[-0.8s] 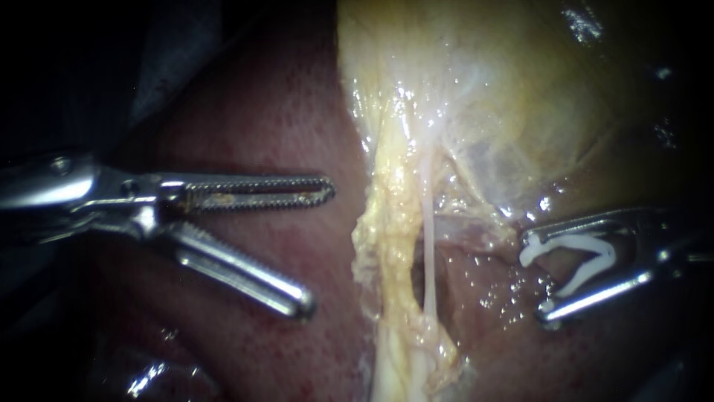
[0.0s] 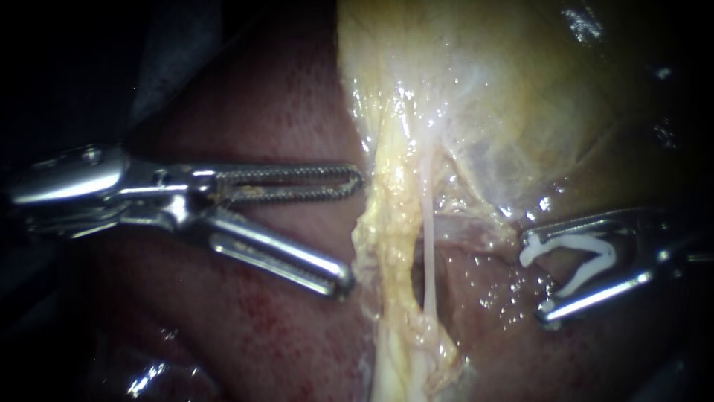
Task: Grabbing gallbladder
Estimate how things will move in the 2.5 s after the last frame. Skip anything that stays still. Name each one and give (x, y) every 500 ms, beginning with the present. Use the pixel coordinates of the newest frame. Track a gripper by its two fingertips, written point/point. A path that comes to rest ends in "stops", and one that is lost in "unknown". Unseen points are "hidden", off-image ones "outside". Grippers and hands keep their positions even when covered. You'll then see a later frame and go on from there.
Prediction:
left gripper: (363, 179)/(349, 284) (374, 183)/(366, 282) (386, 187)/(383, 281) (395, 193)/(400, 270) (404, 204)/(409, 237) (403, 215)/(403, 227)

